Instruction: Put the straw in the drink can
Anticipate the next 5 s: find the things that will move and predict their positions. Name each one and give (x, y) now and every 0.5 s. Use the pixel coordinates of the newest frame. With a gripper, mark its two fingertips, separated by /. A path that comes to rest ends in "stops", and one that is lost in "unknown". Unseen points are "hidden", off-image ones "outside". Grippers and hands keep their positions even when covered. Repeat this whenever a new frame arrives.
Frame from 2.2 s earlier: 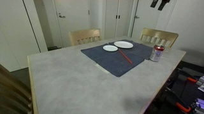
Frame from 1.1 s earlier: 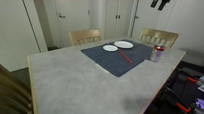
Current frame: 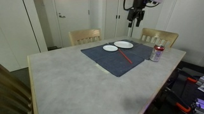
gripper: (137, 26)/(130, 27) (127, 34)/(120, 33) (126, 33)/(119, 33) (123, 42)/(113, 42) (126, 45)/(115, 44) (128, 49)/(118, 49) (126, 50)/(117, 51) (125, 49)/(116, 50) (126, 48)/(118, 49) (127, 50)/(118, 51) (126, 52)/(119, 53)

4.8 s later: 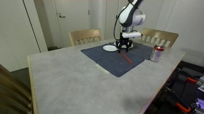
red straw: (125, 56) (125, 56) (125, 56) (125, 56) (125, 55) (126, 51) (128, 47) (133, 42) (137, 36) (142, 32) (147, 27)
gripper: (126, 52)/(120, 53) (126, 52)/(119, 53) (124, 52)/(119, 53) (121, 53)/(120, 53) (121, 52)/(121, 52) (122, 48)/(121, 48) (127, 43)/(126, 43) (135, 35)/(134, 35) (139, 28)/(138, 29) (140, 26)/(139, 26) (141, 25)/(140, 25)

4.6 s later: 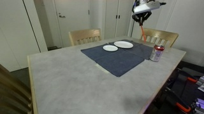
red straw: (143, 31) (148, 26) (154, 21) (158, 20) (161, 24) (162, 27) (161, 30) (160, 32) (159, 33) (158, 34) (158, 35)
gripper: (141, 25)/(140, 25) (141, 24)/(140, 24) (151, 15)/(150, 15) (156, 13)/(154, 13) (159, 18)/(158, 18) (158, 21)/(157, 21) (157, 24)/(156, 24) (157, 25)/(156, 26) (157, 27)/(156, 27) stops

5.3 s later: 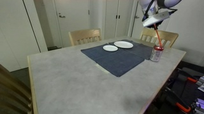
red straw: (158, 35) (159, 38) (158, 38) (158, 39) (156, 41) (158, 39) (163, 36) (164, 34) (164, 33) (163, 39) (161, 46)
gripper: (156, 29)/(155, 29) (157, 30)/(156, 31) (156, 31)/(155, 32) (157, 29)/(156, 30) (156, 32)/(155, 32) (158, 30)/(157, 31) (164, 25)/(162, 26) (166, 23)/(164, 24) (166, 24)/(165, 25) (169, 24)/(163, 25) (170, 22)/(158, 24)

